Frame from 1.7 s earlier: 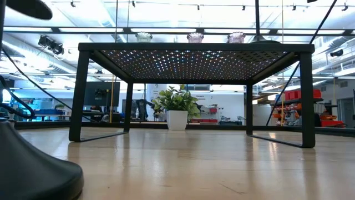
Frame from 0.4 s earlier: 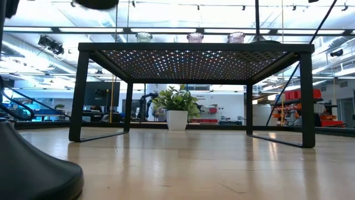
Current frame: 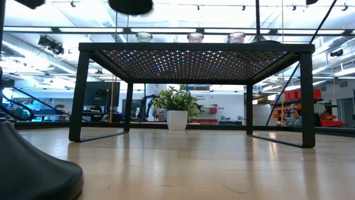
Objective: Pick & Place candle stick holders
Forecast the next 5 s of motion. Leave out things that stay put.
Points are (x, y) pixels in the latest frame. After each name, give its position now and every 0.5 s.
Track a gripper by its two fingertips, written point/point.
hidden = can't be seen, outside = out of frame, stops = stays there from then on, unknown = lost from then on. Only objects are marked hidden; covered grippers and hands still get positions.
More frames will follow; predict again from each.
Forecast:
black candlestick holder: (131, 6) (169, 17) (197, 28) (198, 31) stops

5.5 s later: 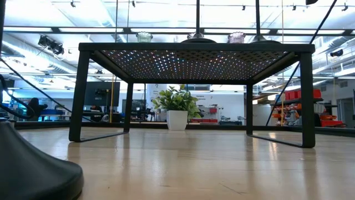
black candlestick holder: (30, 160) (30, 160) (31, 151) (30, 159) (30, 159) (23, 176) (22, 91) hidden (123, 26) (122, 29) (122, 32)

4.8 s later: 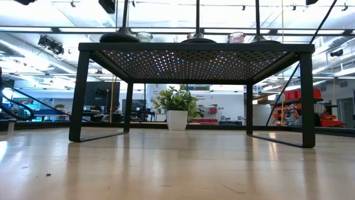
robot's left gripper: outside outside outside outside outside outside outside outside outside (104, 6)/outside (108, 41)/(108, 36)
robot's right gripper: outside outside outside outside outside outside outside outside outside outside/(282, 2) (276, 18)/(273, 31)

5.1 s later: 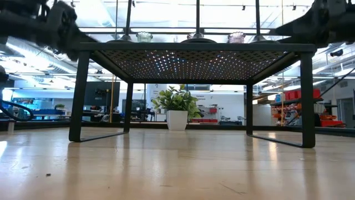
robot's left gripper: (106, 49)/(105, 44) (100, 65)/(95, 60) (99, 66)/(95, 62) (99, 66)/(95, 61) (96, 40)/(90, 33) stops
robot's right gripper: (274, 30)/(271, 42) (272, 58)/(271, 68) (271, 51)/(270, 61) (271, 51)/(270, 61) (271, 53)/(270, 63) (271, 58)/(273, 66) (272, 52)/(274, 62) stops

